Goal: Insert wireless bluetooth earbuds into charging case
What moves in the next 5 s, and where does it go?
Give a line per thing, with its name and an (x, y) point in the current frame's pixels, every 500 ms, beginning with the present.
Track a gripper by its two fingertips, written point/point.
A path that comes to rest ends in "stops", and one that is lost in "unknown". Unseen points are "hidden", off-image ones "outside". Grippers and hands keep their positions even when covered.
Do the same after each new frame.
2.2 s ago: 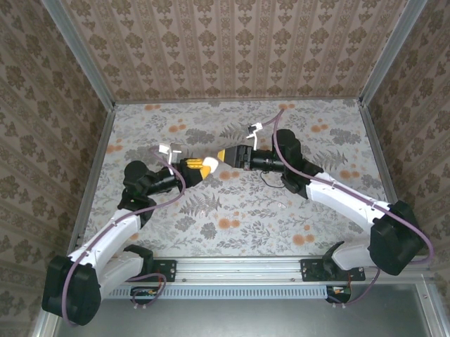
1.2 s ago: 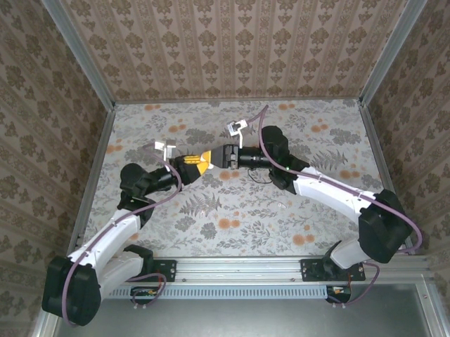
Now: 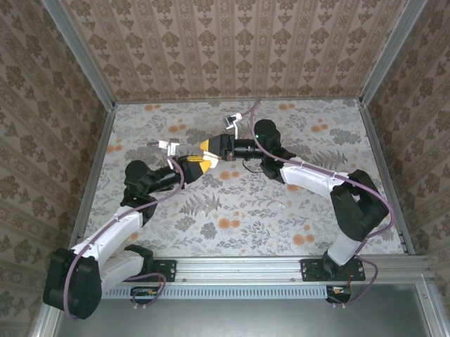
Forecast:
white charging case: (210, 160) (207, 160) (201, 161) (190, 167) (179, 174) (173, 178) stops
robot's left gripper: (209, 159)/(210, 161) (206, 159)/(207, 161) (200, 161)/(201, 163) (179, 166)/(180, 168) (172, 178)/(174, 179) stops
robot's right gripper: (202, 144)/(204, 146) (199, 143)/(203, 144) (203, 140)/(209, 141) (217, 170)/(227, 172) (207, 206)/(215, 206) (199, 212)/(207, 211) (199, 211)/(207, 210) (207, 210)/(211, 208) (229, 198)/(232, 197) (233, 195)/(241, 191) (230, 194)/(240, 192)

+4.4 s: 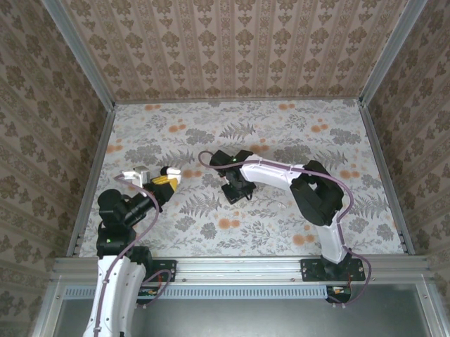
white charging case: (174, 176) (174, 176) (175, 176) (176, 177) (181, 176) (190, 170) (199, 165) (199, 162) stops
robot's left gripper: (172, 177)/(174, 179) (173, 178)/(175, 179) (174, 178)/(176, 179) (174, 178)/(176, 180) (181, 177)/(183, 178) (196, 173)/(198, 175) (199, 167)/(201, 169) (199, 164)/(201, 166) stops
robot's right gripper: (233, 198)/(241, 193) (230, 193)/(241, 191) (231, 197)/(240, 196) (233, 198)/(238, 197) (232, 187)/(236, 186) (221, 168)/(225, 168) (208, 160)/(211, 160) (204, 151)/(207, 150) (200, 150)/(203, 150) (199, 151)/(203, 150) (200, 155)/(205, 155)

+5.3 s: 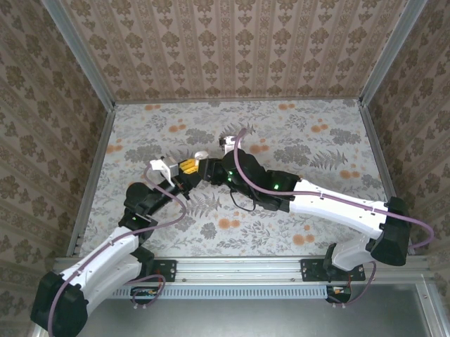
white charging case: (201, 159) (203, 159) (211, 157) (213, 159) (214, 160) (215, 160) (215, 160) (214, 163) (213, 165) (214, 167) (214, 168)
white earbud: hidden (207, 159) (214, 157) (217, 159) (217, 159) (217, 159) (217, 159) hidden hidden hidden hidden
robot's left gripper: (200, 161)/(202, 163) (202, 161)/(204, 163) (210, 159)/(211, 161) (212, 161)/(213, 164) (212, 162)/(213, 164) (213, 161)/(214, 164) (215, 162)/(216, 164) (213, 163)/(215, 166) (213, 165)/(215, 168) (213, 167)/(215, 170) (213, 169)/(215, 172)
robot's right gripper: (200, 160)/(209, 160) (213, 148)/(224, 148) (215, 159)/(221, 155) (217, 161)/(223, 157) (215, 160)/(220, 157) (215, 156)/(220, 153) (214, 154)/(223, 151) (224, 155)/(233, 156) (215, 161)/(224, 162) (213, 160)/(221, 161) (212, 161)/(220, 162)

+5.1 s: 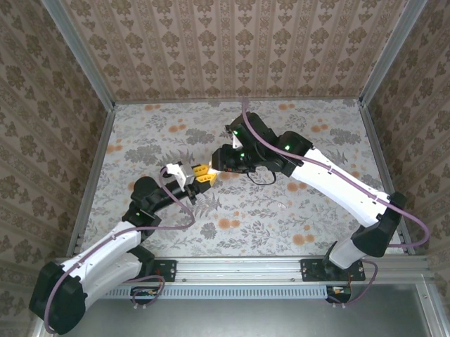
robot's right gripper: (212, 161)/(220, 162) (211, 162)/(220, 162) (213, 162)/(223, 163) (217, 159)/(226, 160) (214, 162)/(223, 164) (213, 163)/(221, 164) (211, 161)/(216, 162) (211, 163)/(216, 163) (212, 163)/(214, 163) (215, 166)/(217, 165) (218, 171)/(220, 169)

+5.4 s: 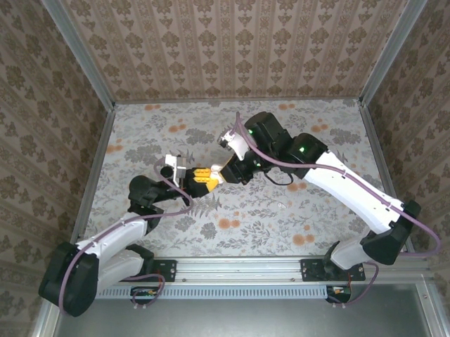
robot's right gripper: (218, 172)/(220, 169) (221, 176)/(224, 169) (219, 161)/(230, 155) (220, 163)/(229, 164) (212, 164)/(222, 165) (213, 165)/(218, 165) (214, 164)/(216, 164) (221, 157)/(222, 157) (221, 162)/(223, 162) stops

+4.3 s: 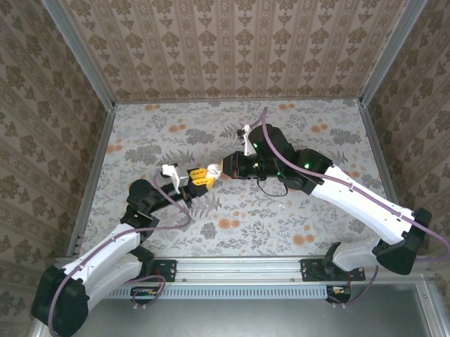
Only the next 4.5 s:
robot's right gripper: (220, 164)/(222, 164) (219, 162)/(221, 162) (217, 162)/(219, 162) (217, 161)/(218, 162) (216, 159)/(218, 160) (218, 162)/(220, 162) (217, 161)/(219, 161) (215, 158)/(217, 159) stops

